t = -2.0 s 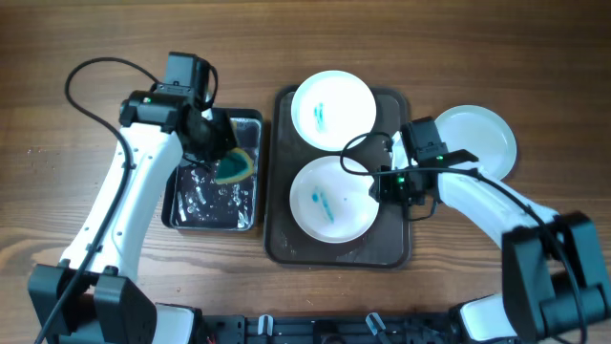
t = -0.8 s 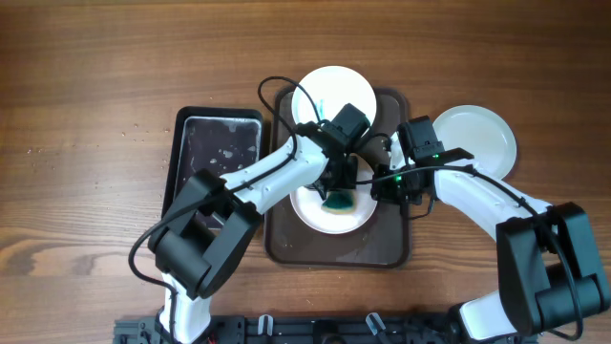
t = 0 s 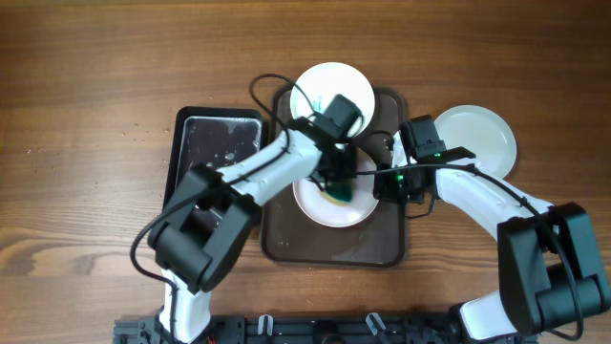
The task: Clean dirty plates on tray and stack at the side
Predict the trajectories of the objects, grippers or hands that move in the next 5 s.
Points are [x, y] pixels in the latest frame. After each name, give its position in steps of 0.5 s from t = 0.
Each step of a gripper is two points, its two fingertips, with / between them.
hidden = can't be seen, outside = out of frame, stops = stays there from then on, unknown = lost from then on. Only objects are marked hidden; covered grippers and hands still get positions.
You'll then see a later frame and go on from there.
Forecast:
green and yellow sponge: [337, 188] [356, 199] [355, 195] [357, 192] [350, 193] [328, 198] [305, 191] [277, 167] [236, 182] [216, 183] [214, 180]
pinkish white plate: [336, 185] [335, 189] [335, 188] [336, 185] [336, 185] [334, 189] [331, 189] [333, 191] [335, 192] [340, 193] [284, 168]
robot's left gripper: [347, 175]/[347, 175] [357, 193]/[357, 193] [304, 184]/[304, 184] [326, 170]/[327, 170] [363, 192]/[364, 192] [313, 183]/[313, 183] [294, 178]/[295, 178] [268, 154]/[268, 153] [210, 167]/[210, 166] [180, 169]/[214, 151] [108, 167]/[146, 129]
robot's right gripper: [377, 192]/[377, 192] [377, 193]/[377, 193] [374, 194]/[375, 194] [377, 193]/[378, 193] [378, 193]/[378, 193] [376, 194]/[376, 194] [374, 194]/[374, 194] [374, 195]/[375, 195] [374, 194]/[374, 194] [388, 188]/[388, 188] [324, 147]/[324, 147]

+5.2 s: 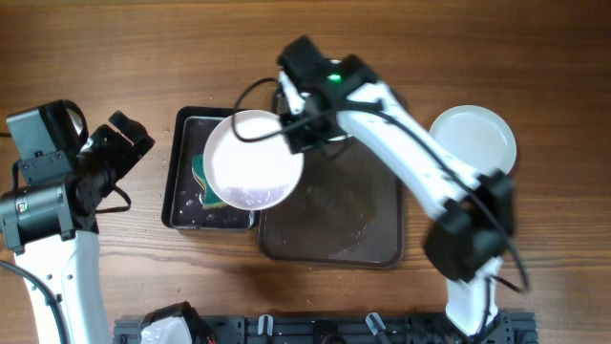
pinkish white plate: [253, 160] [241, 139] [227, 118] [223, 116] [223, 118] [222, 116] [220, 114] [218, 117] [269, 97] [350, 91] [456, 116]
robot's right gripper: [294, 143]/[294, 143] [271, 117]/[271, 117] [262, 101]/[262, 101] [250, 104]/[250, 104] [249, 105]/[249, 105] [247, 104]/[248, 104] [246, 104]/[247, 103] [240, 104]/[241, 104] [279, 93]/[279, 93] [442, 75]/[443, 76] [500, 141]/[500, 142]

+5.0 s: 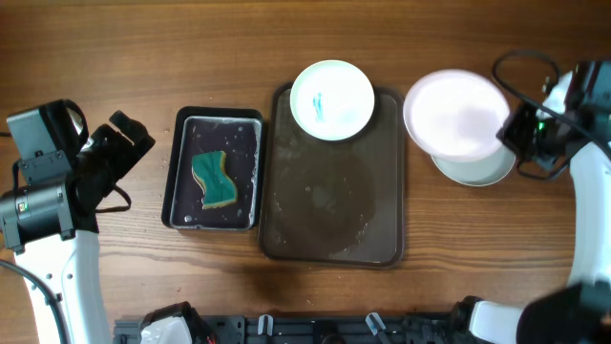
green and yellow sponge: [214, 180] [214, 180] [214, 180] [214, 180] [214, 180] [214, 180] [214, 180] [215, 183] [218, 187] [219, 193] [218, 200]
pinkish white plate: [456, 116] [465, 132] [473, 145] stops
white plate: [332, 100] [332, 100] [332, 100] [335, 98] [336, 104] [339, 148] [335, 182] [329, 193] stops
robot's left gripper: [103, 168]/[141, 129] [103, 168]/[141, 129] [103, 168]/[141, 129] [103, 168]/[141, 129] [103, 168]/[141, 129] [103, 168]/[141, 129] [103, 168]/[141, 129] [129, 170]/[165, 134] [197, 196]/[218, 185] [222, 194]/[223, 194] [204, 202]/[226, 193]
robot's right gripper: [500, 141]/[500, 142] [502, 161]/[514, 174] [438, 134]/[453, 137] [365, 102]/[388, 101] [368, 106]/[368, 106] [395, 134]/[396, 134] [372, 199]/[372, 199] [378, 174]/[394, 174] stops

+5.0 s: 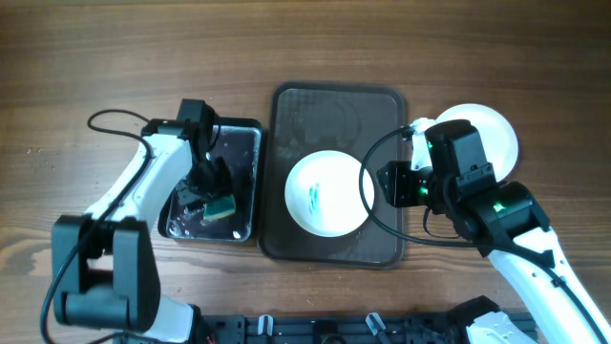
green and yellow sponge: [218, 200] [218, 197] [215, 192] [215, 196] [212, 198] [232, 178] [260, 163] [303, 177] [315, 189] [305, 190] [323, 185]
robot's left gripper: [204, 202]/[226, 193] [201, 187]/[214, 182] [196, 179]/[220, 170] [205, 186]/[220, 180] [210, 197]/[210, 196] [220, 150]/[220, 150] [260, 148]/[260, 148] [310, 165]/[311, 165] [323, 186]/[323, 186] [294, 181]/[294, 181] [327, 173]/[327, 173]
robot's right gripper: [379, 174]/[396, 173] [379, 174]/[396, 173] [379, 173]/[396, 172] [379, 175]/[396, 174] [391, 175]/[412, 179] [374, 184]/[388, 184] [365, 186]/[368, 186] [366, 186]/[367, 186] [367, 186]/[367, 186] [363, 185]/[364, 185] [370, 184]/[370, 184]

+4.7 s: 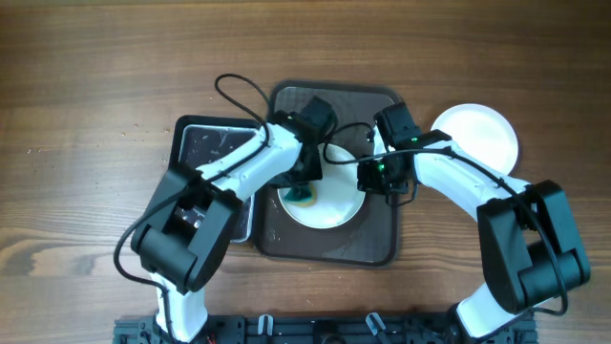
green and yellow sponge: [300, 189] [338, 183] [312, 198] [303, 188] [326, 182] [330, 184] [295, 177] [259, 170] [236, 176] [222, 192] [216, 192]
white plate: [322, 186] [329, 180] [325, 184] [325, 181] [328, 177] [329, 179] [327, 179] [325, 179] [325, 179] [325, 179] [322, 157]
robot's left gripper: [298, 180]/[298, 180] [346, 182]/[346, 182] [318, 197]/[318, 197] [288, 178]/[288, 178] [343, 177]/[343, 177] [349, 196]/[349, 196] [288, 179]/[288, 179] [271, 163]/[271, 163] [211, 169]/[211, 169] [201, 190]/[224, 179] [124, 179]/[160, 141]
robot's right gripper: [363, 185]/[364, 185] [370, 184]/[370, 184] [365, 186]/[365, 186] [363, 185]/[364, 185] [368, 183]/[369, 183] [369, 183]/[369, 183] [366, 184]/[366, 184] [366, 184]/[366, 184] [364, 175]/[364, 175] [364, 175]/[364, 175] [369, 151]/[369, 151]

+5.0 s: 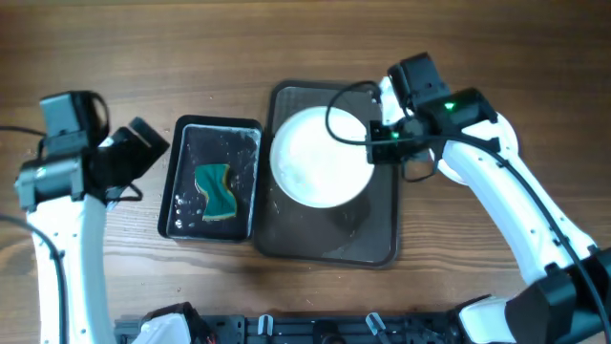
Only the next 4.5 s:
white plate: [322, 157] [253, 168] [232, 126] [221, 118] [221, 119] [215, 128] stops
robot's left gripper: [124, 179]/[160, 141] [113, 183]/[146, 142] stops
robot's right gripper: [369, 151]/[369, 151] [287, 157]/[288, 157] [274, 111]/[275, 111] [257, 106]/[257, 106] [249, 109]/[249, 109] [240, 118]/[240, 118] stops

